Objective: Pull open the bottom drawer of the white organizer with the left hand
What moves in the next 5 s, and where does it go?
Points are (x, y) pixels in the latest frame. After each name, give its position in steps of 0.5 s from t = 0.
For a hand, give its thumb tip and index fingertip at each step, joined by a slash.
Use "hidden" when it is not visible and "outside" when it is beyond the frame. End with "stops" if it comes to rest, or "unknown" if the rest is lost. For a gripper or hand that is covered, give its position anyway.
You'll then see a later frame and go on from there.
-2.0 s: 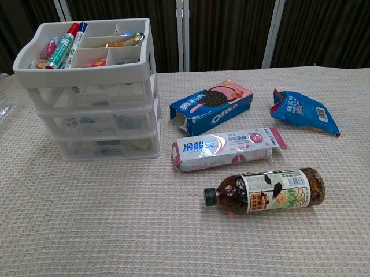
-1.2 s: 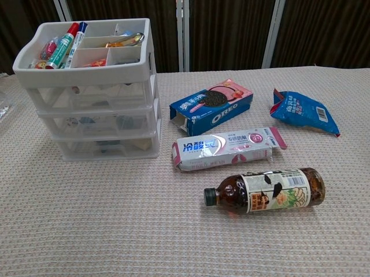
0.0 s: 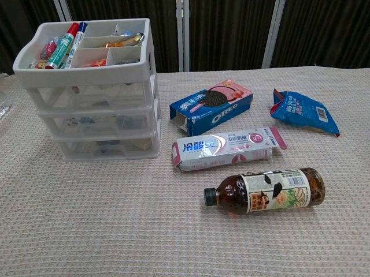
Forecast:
translucent plastic drawer: (101, 118) (101, 118) (101, 118) (101, 118) (101, 118) (102, 117) (102, 118) (102, 121) (99, 128) (97, 132) (97, 132)
small white bottle: (110, 122) (110, 122) (110, 122) (110, 122) (110, 122) (112, 121) (113, 121) (112, 123) (109, 128) (107, 131) (107, 131)
left robot hand: outside (6, 200)/(64, 129) (30, 197)/(82, 130) (54, 195)/(99, 133) (66, 194)/(109, 134) (76, 188)/(117, 131) (82, 189)/(121, 130) (81, 195)/(121, 134) (69, 207)/(118, 144) (50, 217)/(106, 152) (15, 199)/(80, 137)

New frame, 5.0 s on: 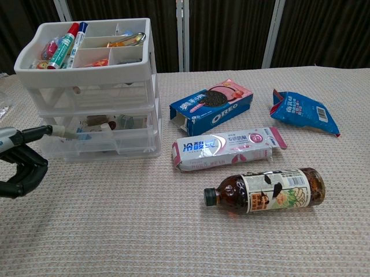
translucent plastic drawer: (97, 132) (97, 132) (97, 132) (96, 134) (95, 138) stops
small white bottle: (107, 131) (107, 131) (107, 131) (107, 133) (106, 137) stops
left robot hand: (13, 197)/(78, 136) (0, 160)/(52, 104) (3, 166)/(66, 121) (9, 177)/(72, 135) (2, 186)/(69, 144) (0, 193)/(66, 149) (4, 189)/(65, 151) (22, 145)/(46, 121) (49, 119)/(61, 102) (69, 126)/(82, 111) (74, 135)/(88, 122)

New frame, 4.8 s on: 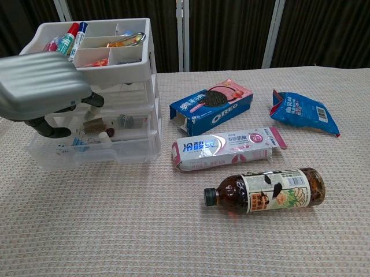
small white bottle: (106, 140) (106, 140) (106, 140) (106, 140) (105, 140) (101, 135) (84, 122) (29, 116) hidden (6, 191) (6, 191)
left robot hand: (71, 133)/(86, 120) (79, 137)/(91, 126) (86, 139)/(100, 131) (90, 141)/(105, 134) (95, 141)/(107, 136) (94, 135)/(104, 131) (77, 122)/(87, 116) (24, 116)/(29, 109) (0, 154)/(0, 148) (0, 185)/(5, 180) (0, 187)/(7, 173)

